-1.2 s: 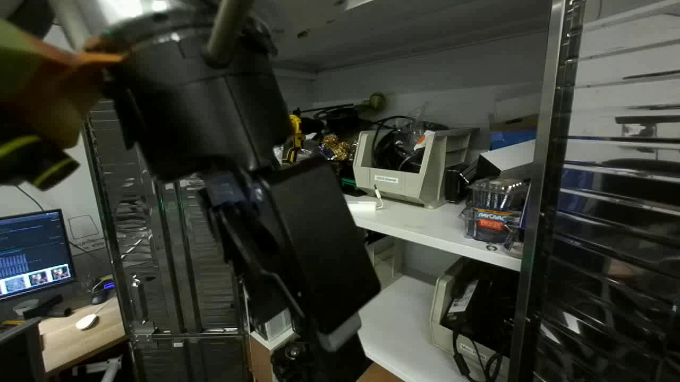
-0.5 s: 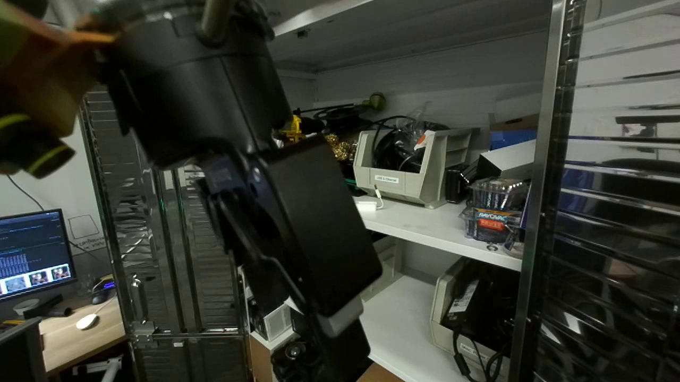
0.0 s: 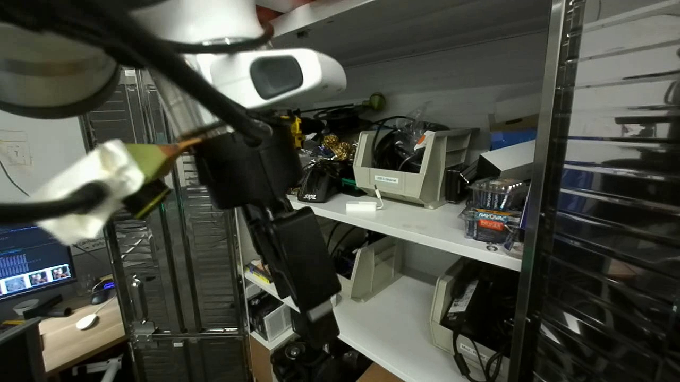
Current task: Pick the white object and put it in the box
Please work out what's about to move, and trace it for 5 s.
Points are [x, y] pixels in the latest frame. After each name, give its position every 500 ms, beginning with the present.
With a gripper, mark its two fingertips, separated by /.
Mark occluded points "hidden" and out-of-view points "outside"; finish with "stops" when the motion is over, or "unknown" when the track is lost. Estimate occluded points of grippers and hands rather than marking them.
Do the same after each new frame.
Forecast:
gripper: [329, 339]/[292, 296] [347, 242]/[322, 227] [360, 201]/[342, 187] [358, 193]/[341, 180] [358, 198]/[342, 183] [358, 205]/[345, 188] [359, 199]/[345, 187] [369, 205]/[354, 195] [363, 212]/[351, 205] [355, 207]/[349, 205] [351, 205]/[346, 203]

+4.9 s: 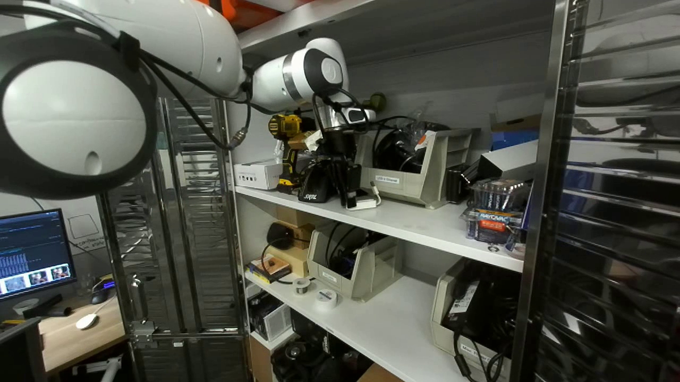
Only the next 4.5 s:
white adapter with short cable: [362, 204] [355, 190] [363, 171] [376, 153] [401, 137] [409, 146] [407, 160] stops
gripper: [353, 207]/[348, 205] [346, 194]/[341, 193] [352, 177]/[347, 176] [360, 163]/[355, 163] [394, 146]/[389, 145] [400, 145]/[395, 142] [402, 147]/[389, 141] [395, 143]/[380, 138] [369, 133]/[352, 133] [328, 148]/[306, 149]

